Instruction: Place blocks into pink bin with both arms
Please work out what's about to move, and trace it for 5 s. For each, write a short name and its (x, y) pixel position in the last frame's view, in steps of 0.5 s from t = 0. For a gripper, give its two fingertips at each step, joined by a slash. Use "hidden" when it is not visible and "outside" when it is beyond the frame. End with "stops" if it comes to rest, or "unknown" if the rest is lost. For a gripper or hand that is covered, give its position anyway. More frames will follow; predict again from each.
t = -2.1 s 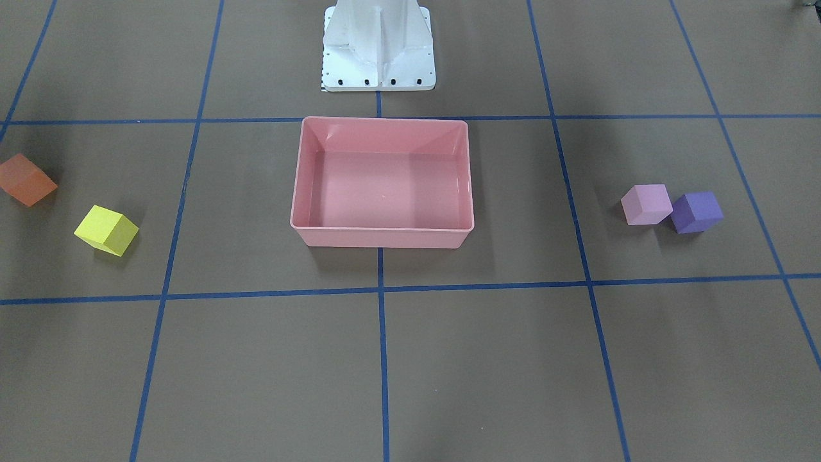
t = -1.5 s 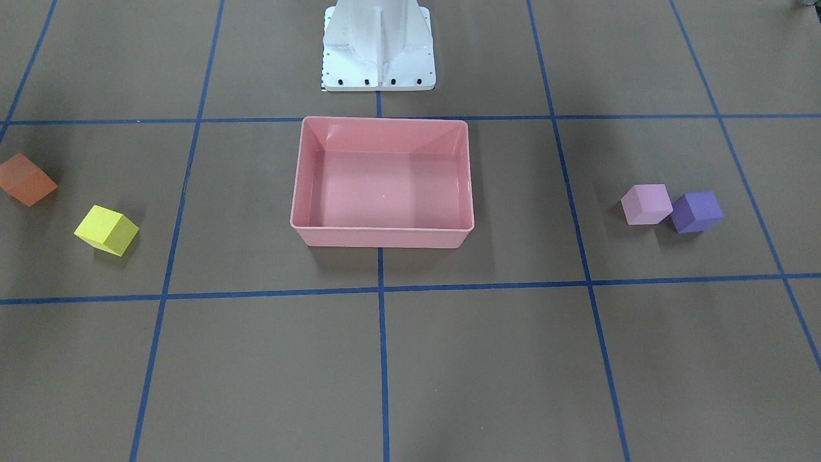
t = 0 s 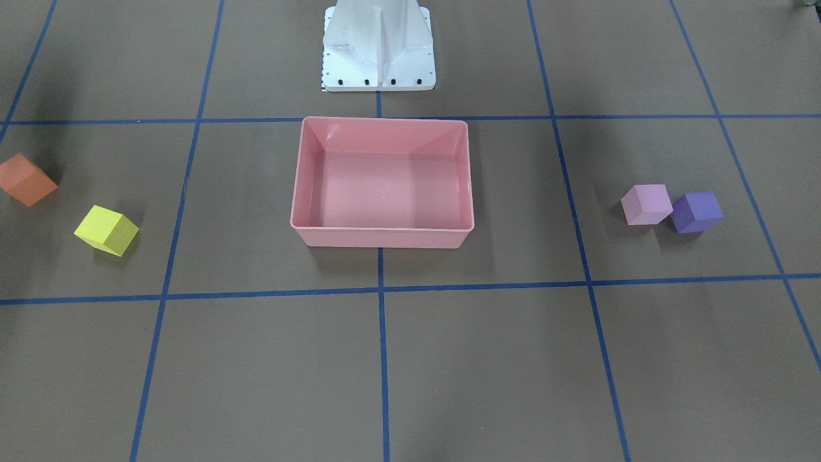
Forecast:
orange block: (27, 180) (27, 180) (27, 180) (27, 180) (27, 180) (27, 180) (39, 186) (72, 195) (163, 180) (255, 165) (339, 152)
robot's left gripper: outside outside outside outside outside outside outside (816, 183)/(773, 182) (726, 193)/(683, 193) (686, 193)/(644, 193) (678, 192)/(636, 192)
robot's right gripper: outside outside (9, 166)/outside (21, 174)/outside (31, 185)/(5, 164) (37, 188)/(12, 167) (39, 188)/(22, 174) (78, 203)/(60, 190) (185, 192)/(163, 178) (318, 150)/(294, 140) (354, 151)/(329, 142)

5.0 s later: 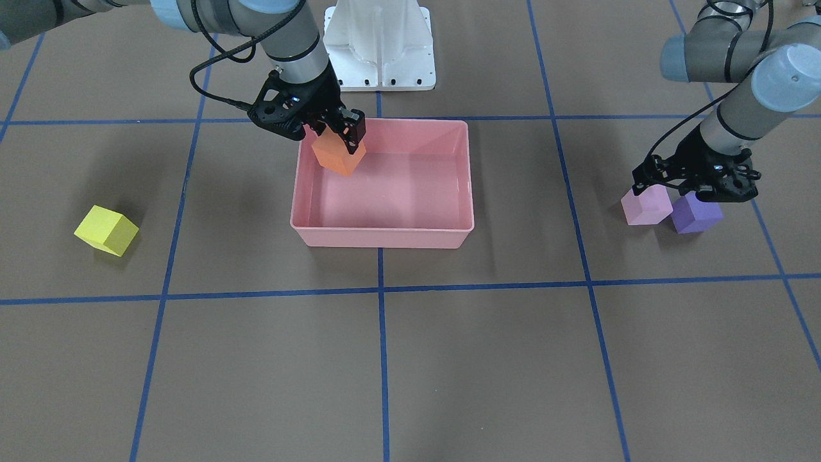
orange block: (339, 151) (344, 159) (350, 167) stops
pink block: (647, 204) (647, 204) (647, 204) (616, 197) (558, 185) (500, 172) (459, 167) (434, 171) (428, 174) (430, 180) (437, 193)
robot's left gripper: (678, 192)/(636, 192) (672, 194)/(631, 194) (669, 197)/(628, 197) (658, 201)/(629, 201) (621, 188)/(595, 187) (522, 164)/(491, 167) (452, 161)/(422, 165) (443, 164)/(414, 168) (440, 166)/(411, 170) (441, 167)/(411, 171) (448, 165)/(405, 171)
robot's right gripper: (353, 151)/(328, 142) (358, 150)/(334, 142) (363, 150)/(328, 138) (341, 157)/(301, 141) (238, 186)/(195, 170) (156, 201)/(110, 184) (106, 219)/(58, 201) (104, 228)/(61, 208) (106, 245)/(69, 223) (115, 242)/(79, 220) (121, 236)/(86, 215)

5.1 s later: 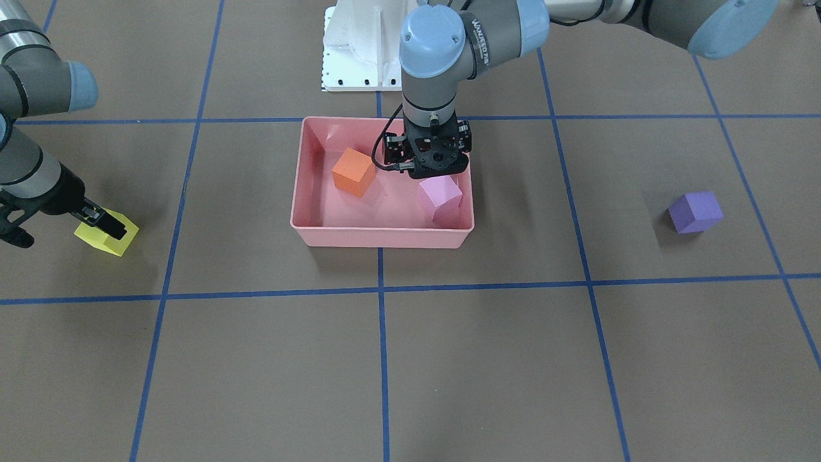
yellow block: (106, 230) (135, 226) (163, 223) (283, 196) (335, 184) (347, 180) (344, 188) (337, 199) (330, 207) stops
robot's left gripper: (449, 164)/(404, 171) (463, 158)/(415, 163) (591, 158)/(540, 157) (721, 180)/(666, 175) (761, 199)/(708, 192) (763, 200)/(710, 194) (767, 201)/(714, 195) (769, 202)/(719, 199) (757, 215)/(712, 218) (725, 215)/(684, 218) (715, 209)/(675, 212)
robot's right gripper: (123, 235)/(87, 215) (125, 230)/(101, 216) (183, 222)/(160, 208) (305, 196)/(281, 181) (374, 173)/(351, 160) (368, 177)/(346, 164) (360, 187)/(338, 174) (355, 194)/(332, 180) (358, 199)/(322, 176) (344, 201)/(307, 178) (334, 203)/(298, 179)

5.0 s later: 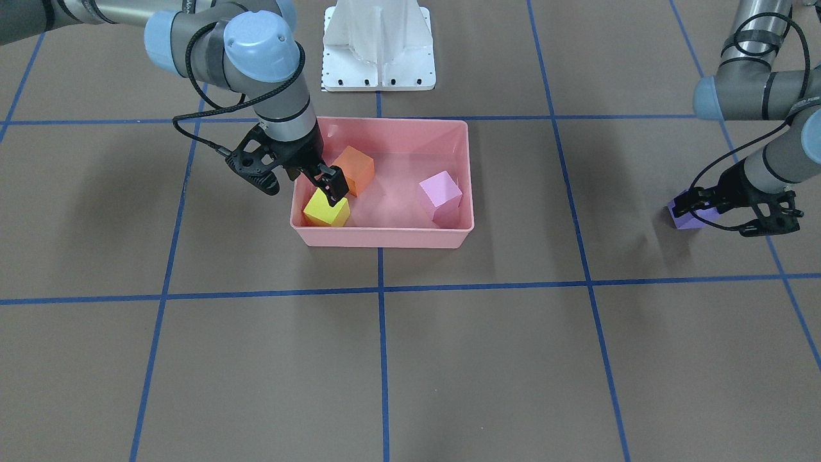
purple block: (693, 210) (692, 210) (691, 209) (678, 208) (656, 205) (630, 202) (548, 183) (465, 164) (405, 152) (401, 160) (398, 164)
robot's left gripper: (716, 210)/(676, 213) (714, 206)/(674, 209) (719, 200)/(679, 202) (711, 198)/(671, 200) (693, 200)/(666, 202) (635, 192)/(609, 193) (487, 150)/(458, 154) (426, 132)/(398, 136) (415, 144)/(388, 149) (420, 148)/(385, 154) (438, 134)/(393, 139)
robot's right gripper: (334, 203)/(298, 179) (330, 204)/(293, 181) (318, 209)/(283, 185) (289, 220)/(252, 196) (237, 224)/(197, 201) (192, 228)/(149, 206) (154, 230)/(109, 211) (139, 231)/(93, 212) (139, 231)/(93, 212) (142, 231)/(96, 212) (131, 232)/(84, 214)

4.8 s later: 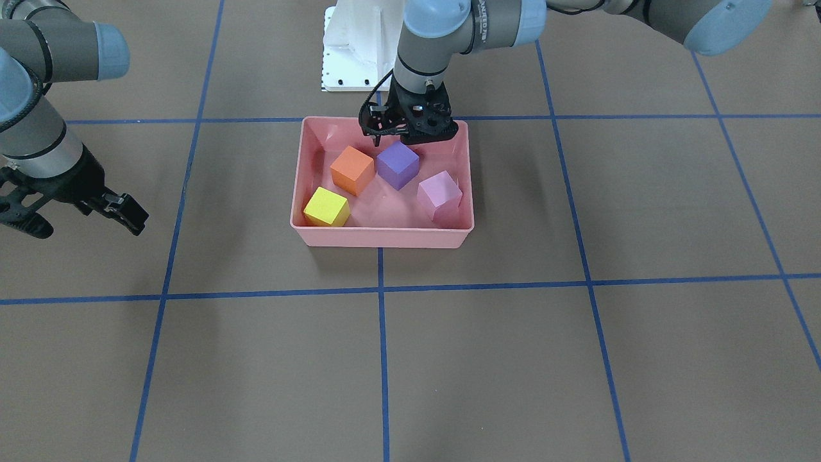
robot's left gripper: (422, 140)/(379, 146) (530, 147)/(482, 147) (741, 189)/(685, 181) outside/(810, 192) outside outside outside outside stops
robot's right gripper: (140, 231)/(94, 213) (81, 234)/(29, 221) outside outside outside outside outside outside outside outside outside

